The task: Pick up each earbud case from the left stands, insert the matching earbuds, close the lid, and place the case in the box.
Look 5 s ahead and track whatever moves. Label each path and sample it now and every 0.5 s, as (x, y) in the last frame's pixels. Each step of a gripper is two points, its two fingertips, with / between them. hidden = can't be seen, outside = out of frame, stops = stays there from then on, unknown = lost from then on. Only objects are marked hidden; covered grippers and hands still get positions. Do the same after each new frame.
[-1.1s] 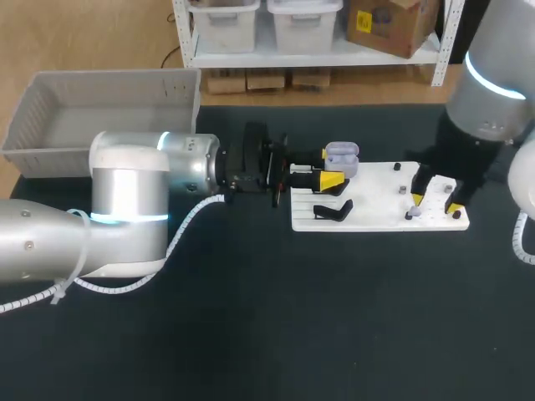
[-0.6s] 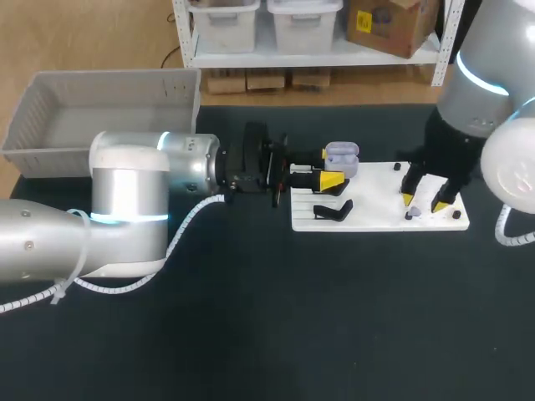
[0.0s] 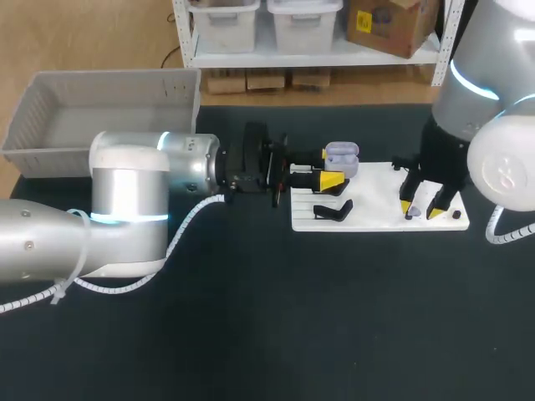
lavender earbud: (414, 212) (414, 212) (414, 212) (415, 211) (426, 193) (417, 163) (380, 155) (360, 151) (353, 151) (346, 151) (339, 151)
robot's right gripper: (408, 211)/(428, 216) (408, 213)/(425, 217) (409, 213)/(420, 216) (411, 212)/(420, 214) (421, 195)/(431, 196) (411, 167)/(422, 166) (375, 159)/(385, 155) (355, 154)/(365, 149) (344, 150)/(354, 145) (339, 151)/(348, 146) (333, 154)/(342, 149)

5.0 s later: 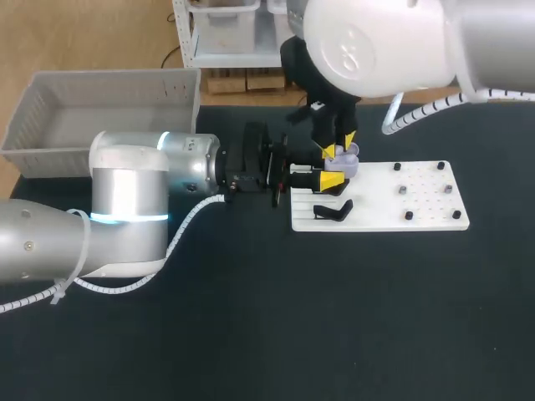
lavender earbud case: (341, 160) (342, 162) (343, 163) (343, 163) (343, 163) (343, 163) (343, 163) (343, 163) (340, 161) (332, 157) (286, 132)
robot's left gripper: (344, 163)/(343, 175) (344, 165)/(343, 177) (344, 165)/(344, 177) (344, 165)/(344, 177) (344, 165)/(344, 177) (344, 165)/(343, 177) (344, 166)/(344, 177) (344, 166)/(344, 177) (344, 166)/(344, 177) (344, 165)/(343, 177) (294, 132)/(296, 143)
robot's right gripper: (333, 154)/(342, 149) (333, 156)/(342, 151) (333, 156)/(342, 151) (334, 155)/(343, 150) (333, 157)/(342, 152) (331, 159)/(340, 153) (326, 145)/(369, 129) (344, 133)/(398, 131) (347, 147)/(399, 145) (352, 136)/(407, 134) (407, 130)/(468, 132)

